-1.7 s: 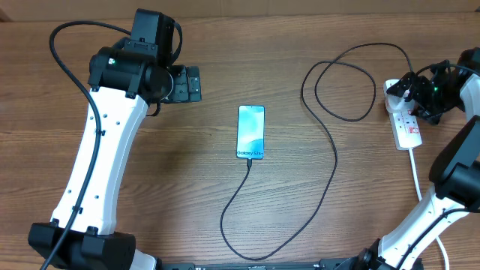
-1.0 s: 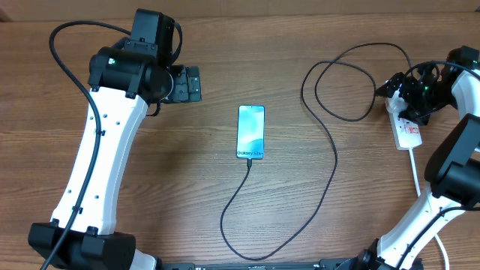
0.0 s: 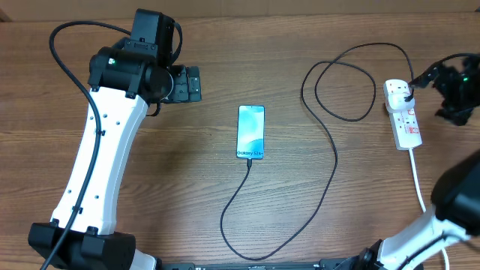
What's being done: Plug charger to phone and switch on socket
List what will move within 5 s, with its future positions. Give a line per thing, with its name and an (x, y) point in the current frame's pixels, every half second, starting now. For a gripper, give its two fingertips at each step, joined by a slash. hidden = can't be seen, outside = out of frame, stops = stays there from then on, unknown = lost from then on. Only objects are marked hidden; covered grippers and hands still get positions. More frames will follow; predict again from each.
robot's left gripper: (150, 93)/(192, 89) (150, 93)/(192, 89) (150, 93)/(192, 89) (150, 93)/(192, 89) (151, 79)/(193, 74) (146, 70)/(190, 65) (138, 110)/(182, 111) (132, 141)/(175, 145) (133, 156)/(173, 159) (129, 158)/(169, 159) (129, 158)/(169, 159)
robot's right gripper: (413, 85)/(438, 111) (440, 87)/(473, 119) (442, 90)/(477, 122) stops

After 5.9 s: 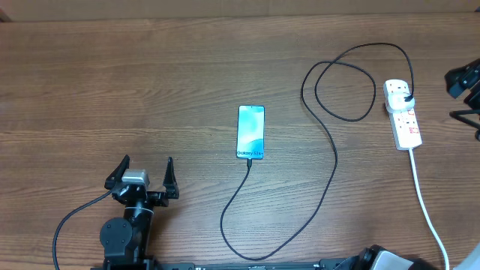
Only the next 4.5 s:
robot's right gripper: (451, 77)/outside (451, 73)/outside (411, 119)/(440, 132) (401, 124)/(432, 137) (377, 137)/(407, 145) (365, 146)/(401, 154) (358, 148)/(398, 152) (353, 149)/(392, 151) stops

